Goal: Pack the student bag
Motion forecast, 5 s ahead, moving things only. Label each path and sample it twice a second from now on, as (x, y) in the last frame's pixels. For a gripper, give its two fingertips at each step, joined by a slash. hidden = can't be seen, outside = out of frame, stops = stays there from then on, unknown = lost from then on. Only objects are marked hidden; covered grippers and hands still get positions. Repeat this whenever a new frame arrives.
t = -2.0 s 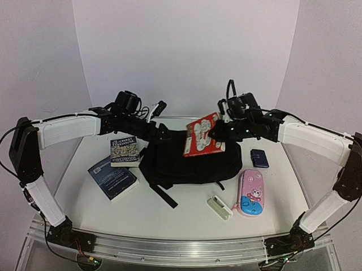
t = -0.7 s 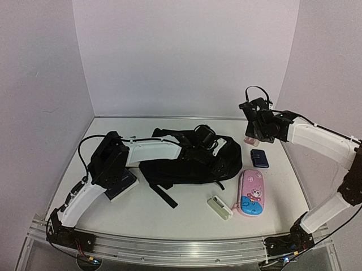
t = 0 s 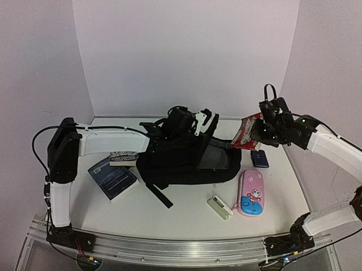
red book: (249, 133) (221, 148) (212, 151) (203, 153) (197, 150) (187, 149) (177, 148) (178, 150) (178, 151) (179, 152) hidden
black backpack: (189, 156) (187, 158) (185, 159) (184, 160) (183, 159) (182, 158) (181, 157) (181, 157) (181, 158) (181, 160) (181, 161)
left gripper: (204, 141)/(201, 144) (196, 145)/(194, 147) (190, 142)/(188, 145) (186, 140)/(183, 143) (183, 138)/(181, 141) (181, 136)/(179, 139) (178, 135)/(176, 139) (170, 136)/(169, 142) (161, 136)/(160, 149) (139, 138)/(135, 151) (109, 154)/(99, 169)
right gripper: (251, 133)/(253, 136) (227, 147)/(230, 150) (217, 150)/(219, 153) (207, 152)/(209, 155) (197, 149)/(200, 151) (190, 147)/(192, 150) (187, 143)/(189, 149) (197, 132)/(202, 143) (218, 120)/(223, 132) (227, 112)/(232, 125) (226, 115)/(231, 128)

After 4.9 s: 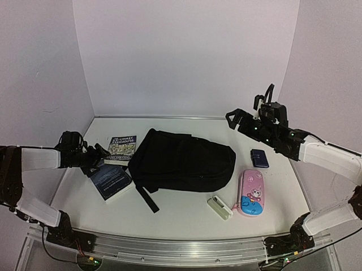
purple Treehouse book: (121, 150) (121, 150) (122, 149) (140, 148) (157, 146) (175, 145) (178, 144) (202, 139) (232, 132) (254, 128) (254, 131)
left gripper: (109, 154)/(98, 169) (110, 156)/(105, 166) (111, 153)/(109, 156) (123, 148)/(121, 151) (135, 142)/(134, 145) (147, 137)/(146, 140) (152, 136)/(150, 139) (174, 146)/(170, 150) (203, 159)/(196, 165) (225, 172)/(216, 179) (218, 173)/(214, 176)
right gripper: (226, 115)/(231, 128) (226, 116)/(231, 129) (226, 116)/(231, 129) (214, 120)/(219, 130) (203, 124)/(207, 132) (191, 128)/(196, 133) (194, 133)/(197, 135) (212, 131)/(214, 134) (235, 128)/(237, 130) (252, 126)/(255, 128) (252, 128)/(255, 131)

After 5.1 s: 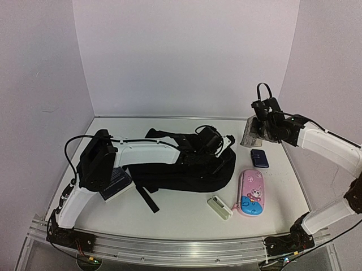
purple Treehouse book: (253, 132) (250, 129) (234, 147) (223, 155) (206, 151) (195, 155) (185, 151) (176, 150) (170, 149) (168, 149) (166, 150)
dark blue book: (110, 178) (110, 178) (108, 178) (108, 178) (107, 178) (107, 178) (106, 178) (104, 178) stops
black backpack: (181, 161) (181, 161) (181, 160) (181, 162) (180, 161) (179, 160) (176, 158) (170, 156) (169, 155) (168, 156) (166, 159)
left gripper: (215, 172)/(213, 174) (208, 154)/(205, 156) (190, 135)/(187, 137) (187, 139)/(185, 142) (185, 135)/(183, 138) (184, 133)/(182, 136) (181, 129)/(179, 132) (177, 125)/(175, 129) (176, 124)/(175, 128) (169, 128)/(168, 133) (154, 135)/(153, 145)
right gripper: (252, 129)/(255, 131) (254, 128)/(256, 131) (246, 142)/(249, 146) (235, 149)/(238, 152) (221, 147)/(223, 151) (207, 153)/(209, 156) (195, 149)/(197, 152) (188, 148)/(190, 151) (185, 146)/(187, 152) (188, 144)/(191, 152) (196, 141)/(200, 150)

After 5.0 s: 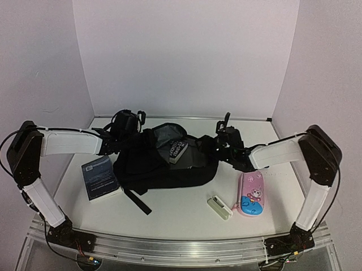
dark blue book: (102, 178) (102, 178) (102, 178) (102, 178) (118, 179) (127, 179) (127, 179) (127, 178) (126, 174) (125, 170) (124, 165)
black backpack: (166, 159) (166, 159) (166, 160) (166, 160) (179, 157) (187, 156) stops
left gripper: (154, 135)/(153, 145) (125, 143)/(122, 158) (100, 158)/(88, 176) (91, 166)/(78, 181) (107, 167)/(95, 177) (116, 169)/(104, 178) (115, 172)/(104, 179) (114, 175)/(104, 181) (109, 164)/(98, 174) (105, 153)/(92, 166) (100, 142)/(86, 158)
right gripper: (196, 141)/(200, 150) (201, 127)/(205, 139) (183, 134)/(189, 147) (142, 159)/(147, 172) (130, 180)/(135, 188) (130, 188)/(135, 193) (133, 187)/(137, 192) (136, 186)/(139, 190) (134, 180)/(137, 184) (132, 175)/(135, 179) (130, 169)/(133, 174)

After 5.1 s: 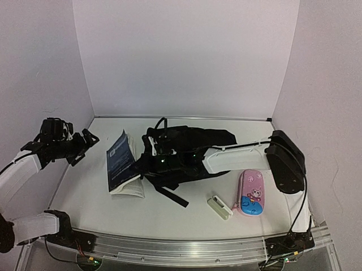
dark blue book: (124, 164) (125, 140) (136, 139) (138, 144) (151, 164) (163, 183) (165, 186) (187, 160) (222, 126) (237, 116) (241, 119)
black backpack: (187, 155) (187, 155) (187, 155) (187, 155) (187, 155) (187, 155) (187, 155) (187, 155) (187, 155) (185, 154) (172, 152)
left gripper: (98, 139)/(84, 156) (104, 127)/(94, 141) (113, 122)/(110, 133) (123, 126)/(122, 129) (143, 141)/(141, 144) (163, 156)/(160, 159) (165, 156)/(163, 159) (158, 147)/(152, 156) (147, 148)/(138, 162) (142, 160)/(137, 168) (132, 148)/(130, 152)
right gripper: (130, 168)/(133, 172) (138, 145)/(140, 149) (152, 142)/(155, 145) (154, 145)/(157, 148) (162, 148)/(165, 151) (171, 151)/(173, 154) (170, 160)/(173, 164) (193, 142)/(195, 145) (230, 114)/(233, 118) (245, 107)/(248, 111) (249, 110)/(252, 114)

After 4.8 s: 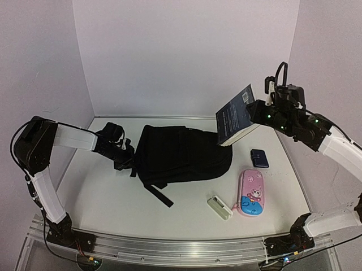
dark blue book: (238, 117) (245, 121) (246, 126) (247, 130) (241, 133) (219, 140) (201, 140) (186, 143) (169, 145) (163, 147) (162, 147)
black backpack: (182, 154) (160, 150) (159, 150) (159, 150) (159, 150) (159, 152) (160, 153) (160, 154) (159, 153) stops
left gripper: (137, 161)/(135, 165) (127, 132)/(125, 137) (154, 141)/(151, 145) (183, 152)/(180, 156) (190, 150)/(187, 153) (181, 134)/(178, 137) (175, 129)/(173, 131) (173, 129)/(171, 132) (172, 126)/(169, 129) (166, 123)/(164, 126) (165, 123)/(163, 126)
right gripper: (246, 107)/(249, 111) (253, 113)/(256, 117) (255, 118)/(258, 121) (256, 122)/(259, 126) (252, 124)/(255, 128) (232, 130)/(235, 134) (216, 130)/(219, 134) (199, 137)/(202, 141) (180, 141)/(183, 145) (180, 140)/(184, 152) (180, 145)/(183, 154)

